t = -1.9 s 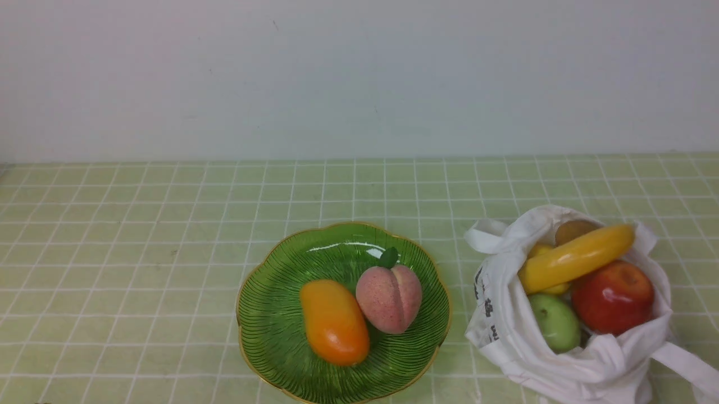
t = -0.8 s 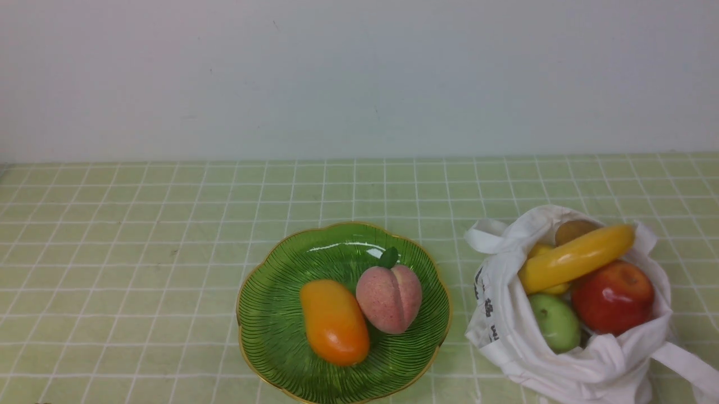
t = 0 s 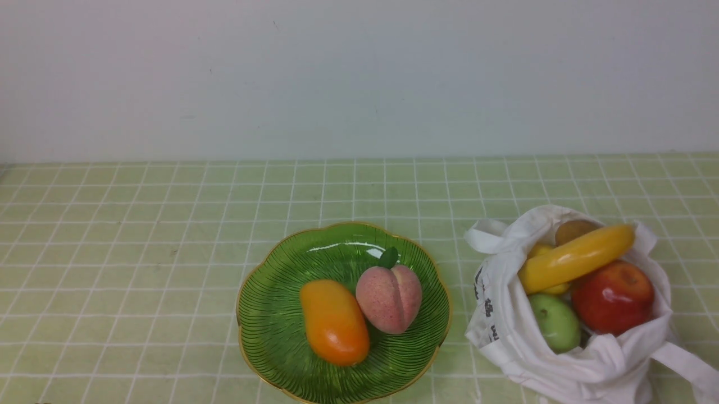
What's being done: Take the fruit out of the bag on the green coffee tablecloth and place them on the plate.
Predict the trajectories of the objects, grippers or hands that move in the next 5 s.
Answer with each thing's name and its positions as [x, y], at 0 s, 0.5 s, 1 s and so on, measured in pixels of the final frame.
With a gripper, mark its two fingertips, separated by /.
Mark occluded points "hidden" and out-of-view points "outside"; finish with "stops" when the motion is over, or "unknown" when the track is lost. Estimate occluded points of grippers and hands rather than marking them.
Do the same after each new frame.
yellow banana: [577, 257] [577, 257] [577, 257] [577, 257] [577, 257] [580, 255] [586, 243] [562, 217] [390, 267] [279, 248] [313, 283]
orange mango: [335, 322] [335, 322] [335, 322] [335, 322] [335, 322] [335, 322] [335, 322] [335, 322] [335, 322] [328, 313] [337, 339]
pink peach: [389, 296] [389, 296] [389, 296] [389, 296] [389, 296] [389, 296] [389, 296] [389, 296] [389, 296] [402, 292] [409, 302]
robot's right gripper: outside outside outside [666, 256]/[673, 257] [584, 221]/[635, 244] [582, 225]/[620, 241] [611, 185]/[636, 195] [611, 125]/[637, 132] [395, 193]/[417, 187] [332, 218]/[373, 198] [331, 198]/[371, 165]

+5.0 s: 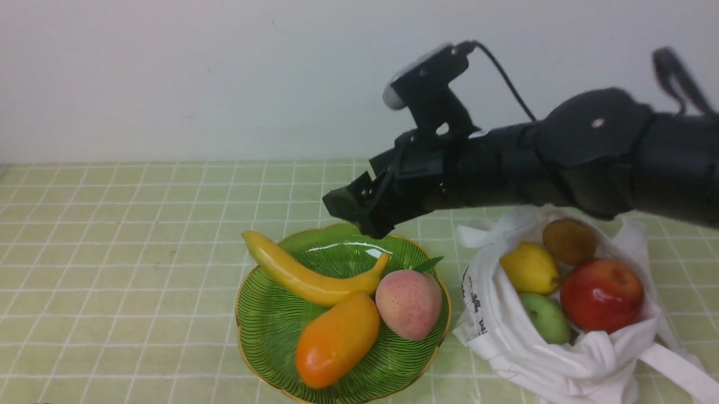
robot's right gripper: [331, 198]/[371, 165] [595, 167]/[600, 162] outside outside outside outside outside outside stops

